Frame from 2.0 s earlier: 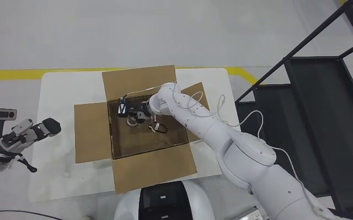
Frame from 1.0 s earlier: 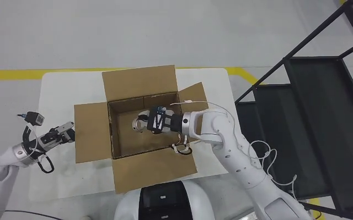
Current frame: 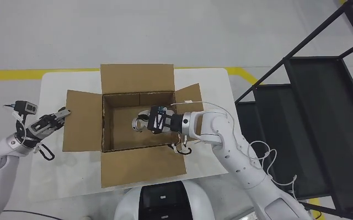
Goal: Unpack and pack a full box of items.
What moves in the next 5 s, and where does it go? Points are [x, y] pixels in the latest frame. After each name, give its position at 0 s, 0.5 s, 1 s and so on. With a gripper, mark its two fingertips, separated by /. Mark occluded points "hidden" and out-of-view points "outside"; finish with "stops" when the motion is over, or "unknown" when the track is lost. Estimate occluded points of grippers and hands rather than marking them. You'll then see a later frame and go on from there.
cardboard box: [138, 122] [130, 119] stops
white tape roll: [138, 125] [138, 125] [138, 125] [146, 118] [186, 110] [211, 119] [212, 132] [212, 141] [213, 150] stops
robot's left gripper: [71, 110]/[70, 110] [56, 105]/[55, 105] [48, 107]/[23, 100] [33, 111]/outside [38, 113]/outside stops
robot's right gripper: [138, 120]/[138, 119] [138, 120]/[138, 119] [138, 120]/[138, 119] [138, 118]/[138, 117] [193, 101]/[194, 100] [215, 113]/[215, 112] [215, 138]/[215, 138] [216, 146]/[216, 146] [208, 146]/[226, 133] [205, 148]/[220, 126] [205, 148]/[220, 126]

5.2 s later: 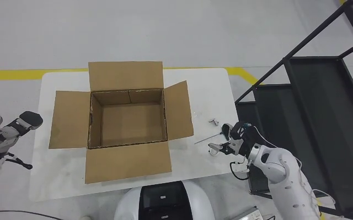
white tape roll: [213, 151] [213, 151] [214, 151] [214, 151] [218, 145] [215, 138] [210, 131] [193, 126] [167, 126] [150, 122] [146, 115]
robot's right gripper: [208, 147]/[224, 126] [209, 151]/[226, 132] [214, 150]/[221, 142] [213, 151]/[219, 143] [217, 143]/[218, 143] [215, 126]/[215, 126] [207, 123]/[207, 123] [185, 123]/[185, 123] [154, 121]/[154, 120] [146, 131]/[155, 112] [181, 126]/[188, 92]

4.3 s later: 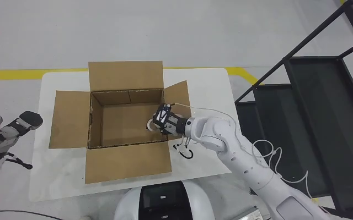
white tape roll: [152, 125] [148, 118] [143, 111] stops
robot's right gripper: [152, 123]/[154, 119] [151, 134]/[160, 101] [208, 123]/[220, 100] [211, 122]/[226, 103] [211, 122]/[226, 103] [211, 122]/[226, 103] [211, 122]/[226, 103] [210, 132]/[230, 114] [218, 145]/[235, 127] [219, 137]/[226, 129] [221, 136]/[227, 130]

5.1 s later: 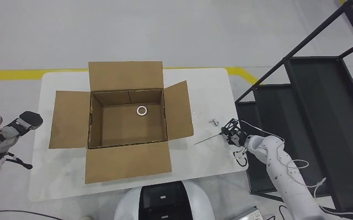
green T-handle hex wrench: [214, 136] [213, 136] [211, 135] [210, 135] [217, 124] [217, 116] [189, 119] [180, 115] [170, 112] [154, 114] [140, 116]
robot's right gripper: [222, 135]/[225, 132] [226, 129]/[227, 128] [221, 127]/[222, 126] [219, 131]/[220, 130] [229, 124]/[230, 123] [231, 113]/[232, 112] [196, 113]/[197, 111] [182, 107]/[184, 106] [183, 107]/[184, 106] [173, 107]/[174, 105] [154, 108]/[155, 106]

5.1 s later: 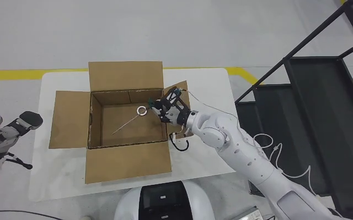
green T-handle hex wrench: [138, 116] [134, 125] stops
small metal fitting: hidden hidden [214, 122] [214, 122] [214, 122] [214, 122] [214, 119] [212, 109] [196, 99] [151, 112] [127, 120]
robot's right gripper: [152, 108]/[154, 106] [138, 123]/[155, 99] [182, 108]/[198, 87] [203, 108]/[224, 101] [209, 127]/[228, 116] [210, 126]/[221, 119] [215, 123]/[216, 122] [216, 109]/[216, 109] [197, 100]/[197, 100] [150, 113]/[151, 112] [128, 123]/[131, 117]

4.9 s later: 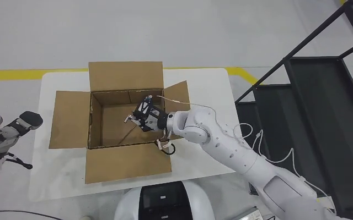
small metal fitting: [129, 119] [121, 124] [113, 130] [106, 134] [106, 134] [106, 134] [110, 135] [110, 135] [110, 135] [110, 135] hidden
robot's left gripper: [38, 113]/outside [38, 113]/outside [33, 111]/outside [49, 126]/[36, 125] [50, 128]/[38, 126] [50, 122]/[47, 118] [72, 116]/[59, 116] [96, 122]/[93, 128] [87, 117]/[85, 116] [86, 112]/[83, 112] [103, 112]/[99, 112]
robot's right gripper: [132, 120]/[133, 118] [121, 133]/[134, 105] [148, 124]/[158, 97] [194, 107]/[195, 104] [193, 110]/[195, 107] [204, 102]/[203, 106] [180, 117]/[177, 120] [149, 119]/[158, 120] [145, 124]/[157, 121] [144, 123]/[154, 119] [144, 123]/[154, 119]

